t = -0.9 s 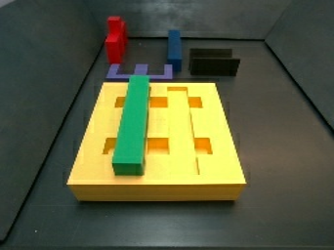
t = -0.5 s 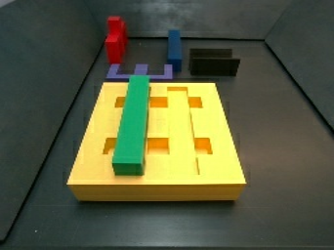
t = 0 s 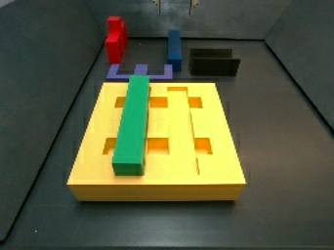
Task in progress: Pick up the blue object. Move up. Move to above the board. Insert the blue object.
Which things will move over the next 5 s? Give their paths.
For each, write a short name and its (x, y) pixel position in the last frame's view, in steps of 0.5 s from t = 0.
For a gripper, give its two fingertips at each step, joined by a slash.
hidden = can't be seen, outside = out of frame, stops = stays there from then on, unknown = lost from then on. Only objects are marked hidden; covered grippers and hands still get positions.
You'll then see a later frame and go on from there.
blue rectangular bar: (175, 51) (175, 51) (175, 51) (175, 51) (175, 51) (174, 51) (173, 51) (173, 50) (174, 35) hidden hidden
robot gripper: (159, 14)/(191, 15) (164, 37)/(194, 38) (160, 43)/(189, 44) (160, 47)/(188, 48) (159, 48)/(187, 49) (162, 48)/(184, 49) (166, 48)/(182, 49) (166, 47)/(181, 48) (166, 31)/(183, 32) outside outside

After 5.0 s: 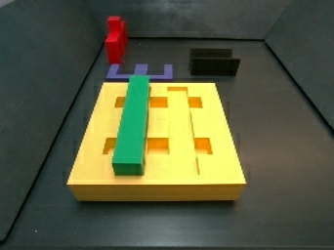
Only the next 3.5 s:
blue rectangular bar: hidden hidden hidden hidden (196, 23) (199, 49) (197, 86) (185, 112)
robot gripper: outside outside outside outside (174, 7)/(210, 7) (178, 36)/(213, 36) (178, 77)/(210, 77) (169, 102)/(199, 102)

